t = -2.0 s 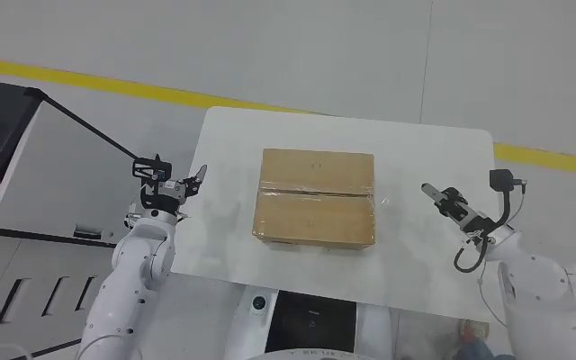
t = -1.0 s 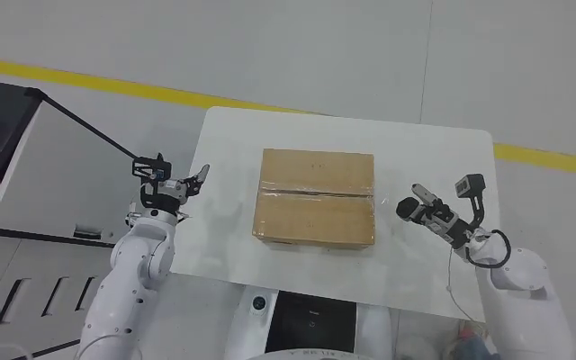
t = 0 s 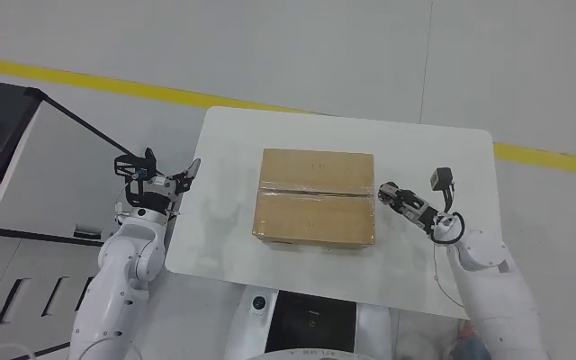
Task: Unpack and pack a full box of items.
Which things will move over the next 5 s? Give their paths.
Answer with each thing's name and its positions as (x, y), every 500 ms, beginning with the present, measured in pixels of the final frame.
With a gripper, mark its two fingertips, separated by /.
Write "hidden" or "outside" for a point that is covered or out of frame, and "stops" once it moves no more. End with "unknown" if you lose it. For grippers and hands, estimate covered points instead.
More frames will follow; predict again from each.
clear packing tape strip: (319, 193) (319, 193) (319, 193) (319, 193) (322, 192) (324, 192) (324, 192) (324, 192) (321, 191) (312, 188) (303, 186)
robot's right gripper: (380, 184)/(380, 185) (387, 187)/(387, 187) (388, 181)/(381, 197) (381, 186)/(379, 192) (386, 186)/(386, 187) (406, 192)/(405, 192) (398, 185)/(393, 195) (394, 184)/(388, 196) (385, 184)/(385, 184) (352, 167)/(352, 167) (325, 157)/(325, 157)

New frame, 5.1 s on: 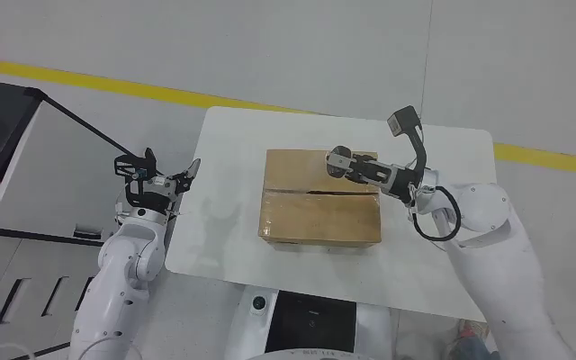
clear packing tape strip: (301, 185) (291, 184) (238, 175) (230, 172) (221, 169) (217, 169) (230, 177) hidden hidden hidden hidden
robot's left gripper: (147, 150)/(204, 161) (147, 150)/(204, 161) (140, 153)/(196, 162) (142, 152)/(198, 162) (152, 157)/(206, 168) (160, 157)/(213, 169) (163, 158)/(215, 171) (159, 158)/(211, 171) (160, 145)/(209, 150) (159, 142)/(210, 149) (170, 142)/(218, 142)
robot's right gripper: (325, 157)/(325, 157) (305, 162)/(306, 162) (212, 152)/(213, 152) (203, 153)/(204, 153) (175, 143)/(175, 143) (165, 141)/(168, 141) (160, 139)/(181, 139) (188, 125)/(205, 127) (314, 117)/(310, 121) (344, 135)/(338, 142) (394, 124)/(374, 135)

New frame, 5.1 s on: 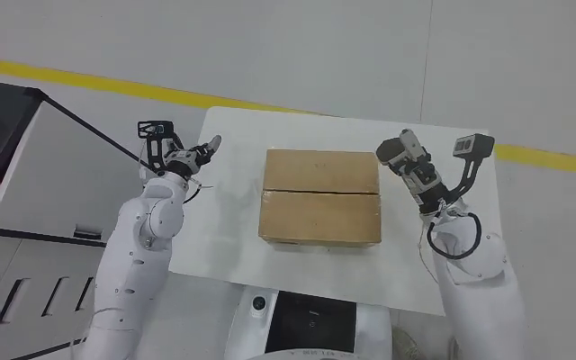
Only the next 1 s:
robot's left gripper: (176, 138)/(224, 137) (189, 140)/(236, 142) (208, 140)/(255, 142)
robot's right gripper: (406, 131)/(383, 142) (411, 155)/(384, 164) (460, 169)/(425, 185)

